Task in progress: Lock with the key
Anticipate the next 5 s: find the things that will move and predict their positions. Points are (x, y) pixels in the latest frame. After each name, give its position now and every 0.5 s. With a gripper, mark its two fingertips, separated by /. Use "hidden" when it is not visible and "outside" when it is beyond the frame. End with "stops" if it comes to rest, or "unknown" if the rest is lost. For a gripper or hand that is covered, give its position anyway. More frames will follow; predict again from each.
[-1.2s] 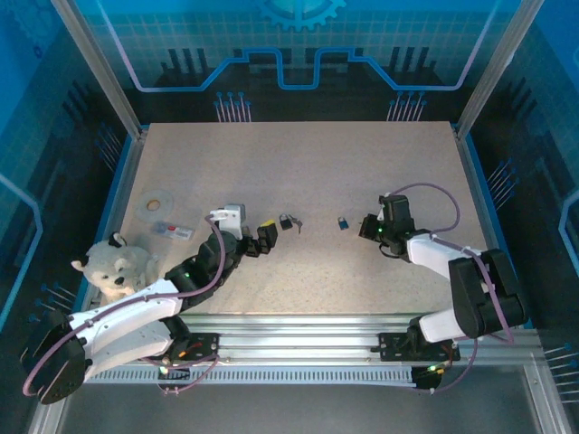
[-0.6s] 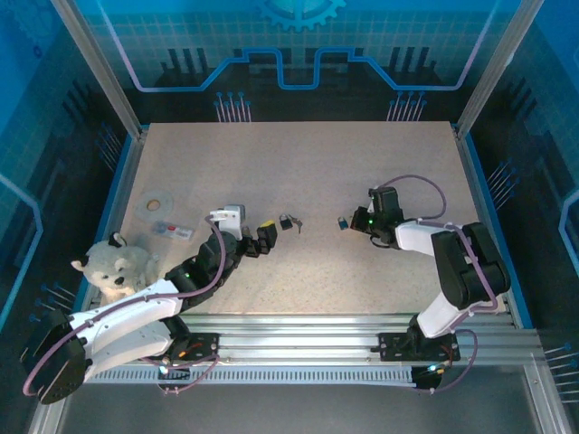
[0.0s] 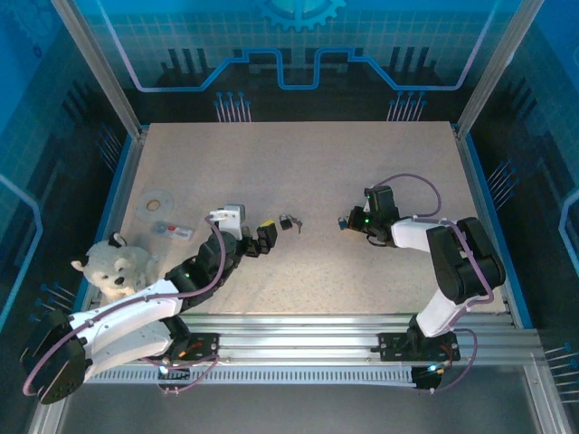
robot's left gripper: (239, 218)/(270, 221) (239, 218)/(270, 221) (239, 218)/(270, 222) (239, 218)/(270, 222) (237, 219)/(269, 222) (229, 213)/(262, 209) (220, 203)/(255, 199) (201, 192)/(237, 189) (188, 196)/(223, 191) (174, 202)/(207, 195) (170, 209)/(201, 202)
robot's right gripper: (352, 218)/(352, 218) (352, 218)/(353, 218) (350, 216)/(354, 217) (347, 203)/(367, 207) (354, 182)/(385, 183) (363, 193)/(397, 188) (374, 201)/(409, 197) (384, 205)/(418, 204) (380, 205)/(413, 204) (376, 202)/(408, 199) (376, 204)/(408, 201)

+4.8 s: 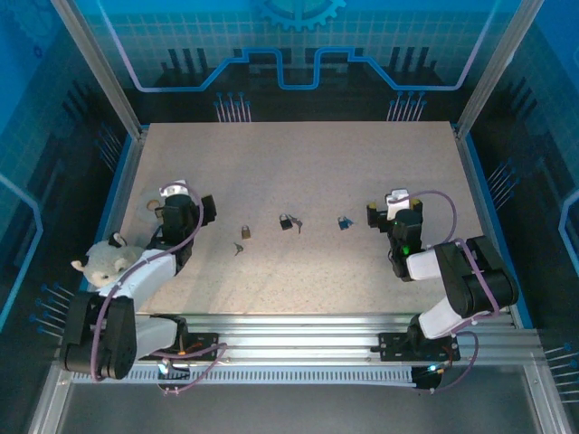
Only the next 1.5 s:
robot's left gripper: (171, 205)/(203, 198) (172, 205)/(203, 199) (181, 204)/(211, 200) (186, 200)/(216, 199)

